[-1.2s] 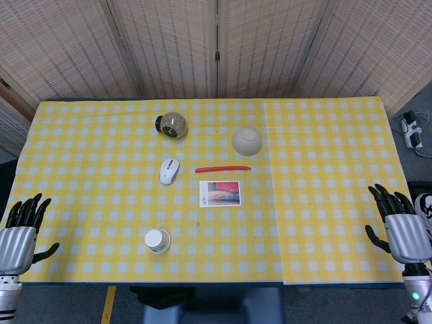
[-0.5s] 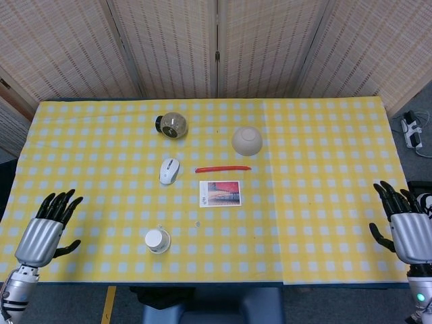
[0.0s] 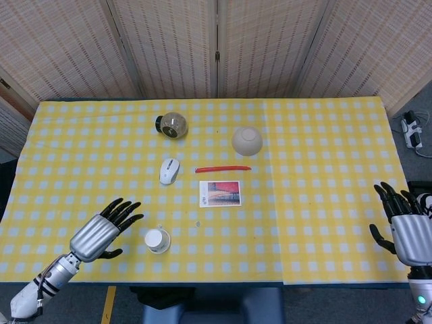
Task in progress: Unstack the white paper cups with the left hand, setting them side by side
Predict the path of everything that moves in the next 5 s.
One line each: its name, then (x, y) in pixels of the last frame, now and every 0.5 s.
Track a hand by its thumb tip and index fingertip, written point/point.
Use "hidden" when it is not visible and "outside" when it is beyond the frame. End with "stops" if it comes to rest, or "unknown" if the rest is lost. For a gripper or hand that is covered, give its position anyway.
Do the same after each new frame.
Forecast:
white paper cup: (157, 240) (157, 240) (157, 240) (157, 240) (157, 240) (157, 240) (153, 234) (147, 225) (145, 217) (143, 212) (142, 211)
white paper cup: (158, 241) (158, 241) (158, 241) (158, 241) (158, 241) (158, 241) (154, 235) (148, 226) (146, 218) (145, 214) (144, 212)
left robot hand: (121, 250)/(143, 215) (144, 253)/(167, 229) (148, 251)/(168, 229) (147, 248)/(166, 228) (146, 246)/(164, 229) (146, 245)/(163, 229) (142, 240)/(157, 224) (137, 231)/(152, 214) (135, 223)/(149, 205) (134, 218)/(145, 200) (133, 216)/(143, 197)
right robot hand: (371, 225)/(375, 186) (374, 227)/(378, 187) (375, 227)/(380, 188) stops

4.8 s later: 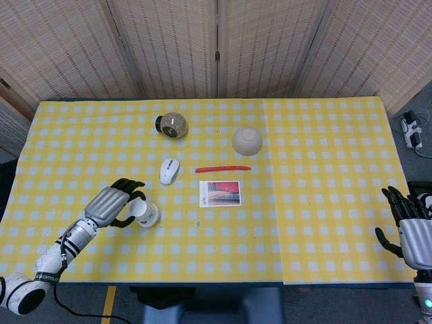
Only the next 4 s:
white paper cup: (144, 212) (140, 209) (134, 205) (123, 200) (107, 200) (108, 210) (115, 210) stops
white paper cup: (146, 213) (142, 210) (137, 209) stops
left robot hand: (134, 217)/(144, 198) (131, 214)/(140, 196) (126, 211)/(135, 192) (114, 208)/(122, 187) (99, 207)/(106, 187) (101, 217)/(108, 197) (108, 217)/(116, 198) (108, 213)/(118, 194) (109, 214)/(120, 185)

